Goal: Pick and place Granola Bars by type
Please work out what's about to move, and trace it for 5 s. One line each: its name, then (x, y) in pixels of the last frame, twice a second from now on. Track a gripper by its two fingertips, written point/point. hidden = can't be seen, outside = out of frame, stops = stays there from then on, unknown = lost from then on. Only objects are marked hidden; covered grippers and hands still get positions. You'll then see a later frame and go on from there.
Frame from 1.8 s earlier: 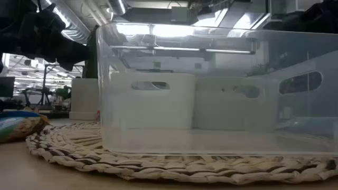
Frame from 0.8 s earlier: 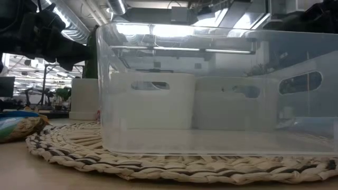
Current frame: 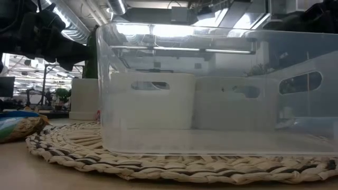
robot's left gripper: (94, 57)/(91, 52) (94, 57)/(91, 53) (94, 57)/(91, 53) (97, 44)/(94, 38) (92, 17)/(91, 8) (88, 12)/(90, 5) outside (129, 52)/(133, 51) (126, 89)/(129, 89) (121, 105)/(122, 106) (119, 113)/(120, 115)
robot's right gripper: (283, 36)/(272, 44) (283, 36)/(272, 44) (283, 36)/(272, 44) (281, 34)/(271, 42) (274, 20)/(266, 27) (265, 22)/(261, 28) (258, 13)/(256, 19) (252, 22)/(250, 28) stops

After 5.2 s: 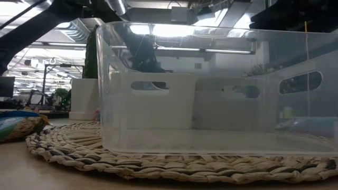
blue granola bar: (118, 115) (117, 112) (144, 55) hidden hidden hidden (146, 54) hidden hidden hidden hidden
robot's left gripper: (119, 116)/(119, 118) (120, 111)/(120, 111) (154, 51)/(155, 49) outside outside outside (161, 47)/(162, 44) (166, 48)/(168, 38) (141, 9)/outside outside (49, 65)/(38, 58)

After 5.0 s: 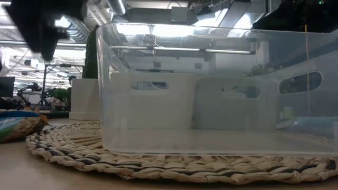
green and orange Chewy granola bar: (16, 117) (16, 117) (22, 119) hidden hidden hidden hidden hidden hidden (270, 95) (258, 111)
robot's left gripper: (49, 65)/(38, 58) (42, 102)/(24, 100) (36, 129)/(14, 135) (47, 110)/(47, 110) outside outside outside outside outside outside outside
robot's right gripper: (252, 31)/(250, 35) (253, 35)/(251, 40) (254, 36)/(252, 41) (254, 37)/(252, 42) (255, 41)/(253, 45) (255, 41)/(253, 45) (255, 41)/(253, 45) (255, 41)/(253, 45) (255, 41)/(253, 45) (258, 47)/(256, 50) (258, 47)/(256, 50)

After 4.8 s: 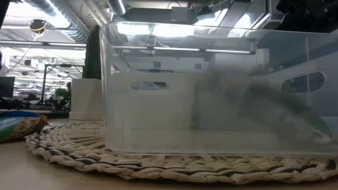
green and orange Chewy granola bar: (267, 107) (244, 117) (225, 125) stops
blue and green granola bar: (18, 127) (18, 127) (18, 127) (18, 127) (17, 126) (15, 125) (13, 123) (9, 119) (6, 115) hidden hidden
robot's left gripper: outside outside outside outside (57, 37)/(61, 31) (6, 94)/(13, 91) outside outside (12, 91)/(12, 91) outside outside

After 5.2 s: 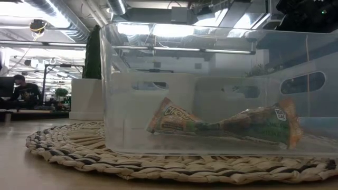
blue and green granola bar: hidden hidden hidden (186, 8) (193, 31) (206, 113) stops
robot's left gripper: outside outside outside (196, 21)/(196, 21) (203, 15)/(209, 2) outside outside outside (131, 21)/(133, 18) (129, 78)/(129, 76) (126, 104)/(125, 103)
robot's right gripper: (257, 48)/(255, 51) (257, 49)/(255, 51) (258, 50)/(256, 53) (259, 51)/(256, 53) (259, 52)/(257, 54) (260, 52)/(257, 55) (260, 52)/(257, 55) (259, 51)/(257, 53) (258, 51)/(256, 53) (262, 57)/(259, 59) (262, 56)/(259, 58)

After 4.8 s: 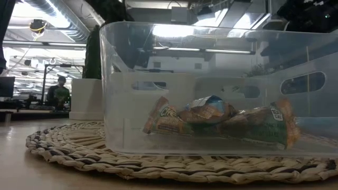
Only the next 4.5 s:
dark-wrapped granola bar: hidden hidden hidden hidden hidden hidden (137, 4) (143, 31) (148, 57) hidden
robot's left gripper: (125, 96)/(125, 94) (125, 110)/(124, 111) (121, 124)/(120, 125) (130, 97)/(130, 97) outside outside outside (155, 53)/(155, 51) (151, 65)/(153, 60) (169, 36)/(172, 20)

